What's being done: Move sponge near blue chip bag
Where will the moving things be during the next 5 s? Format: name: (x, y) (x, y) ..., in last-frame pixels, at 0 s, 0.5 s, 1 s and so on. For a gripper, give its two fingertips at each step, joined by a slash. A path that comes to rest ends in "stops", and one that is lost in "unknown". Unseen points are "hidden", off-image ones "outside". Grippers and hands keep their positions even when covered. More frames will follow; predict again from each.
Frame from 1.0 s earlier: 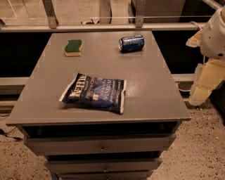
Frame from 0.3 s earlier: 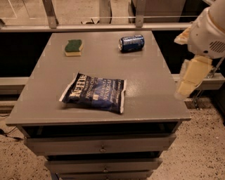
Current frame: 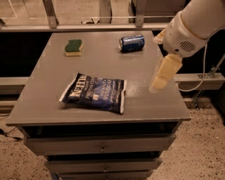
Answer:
green and yellow sponge: (74, 48) (74, 48) (74, 48) (74, 48) (74, 48) (74, 48) (74, 48) (73, 48) (72, 48) (72, 46) (74, 39)
robot gripper with yellow fingers: (153, 91)/(154, 40) (125, 81)/(131, 36) (117, 78)/(124, 35) (94, 69)/(106, 32) (76, 64)/(91, 31) (71, 62)/(85, 33) (65, 61)/(80, 35) (63, 60)/(75, 38) (66, 57)/(72, 45) (68, 51)/(72, 43) (71, 39)/(75, 36)

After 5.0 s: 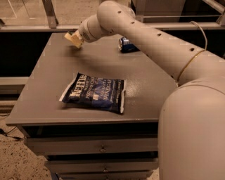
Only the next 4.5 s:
green and yellow sponge: (74, 39) (79, 37) (89, 44) (99, 57) (110, 70) (116, 73) (120, 73) (118, 75) stops
robot gripper with yellow fingers: (71, 39)/(75, 36) (78, 36)/(80, 32) (89, 42)/(90, 39) (102, 55)/(102, 51) (114, 67)/(114, 63) (123, 72)/(123, 66) (129, 74)/(130, 68) (132, 84)/(131, 61) (138, 94)/(135, 50) (141, 92)/(140, 48)

